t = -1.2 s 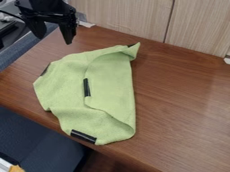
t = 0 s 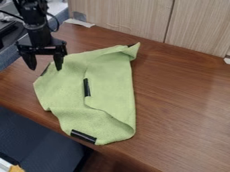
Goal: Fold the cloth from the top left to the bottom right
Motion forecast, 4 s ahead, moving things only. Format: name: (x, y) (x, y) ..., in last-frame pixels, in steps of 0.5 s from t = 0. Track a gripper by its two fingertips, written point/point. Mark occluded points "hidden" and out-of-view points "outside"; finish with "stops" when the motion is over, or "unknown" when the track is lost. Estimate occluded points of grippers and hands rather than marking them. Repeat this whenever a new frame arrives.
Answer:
green cloth with black tape: (92, 92) (89, 92) (88, 92) (90, 93) (93, 94) (96, 95) (99, 95) (99, 94) (96, 92)
black robot gripper: (33, 70)/(59, 70) (38, 75)/(57, 75) (49, 75)/(63, 77) (68, 69)/(80, 72) (87, 62)/(98, 68) (104, 63)/(113, 69) (109, 79)/(118, 84) (106, 79)/(121, 83) (98, 74)/(123, 76)

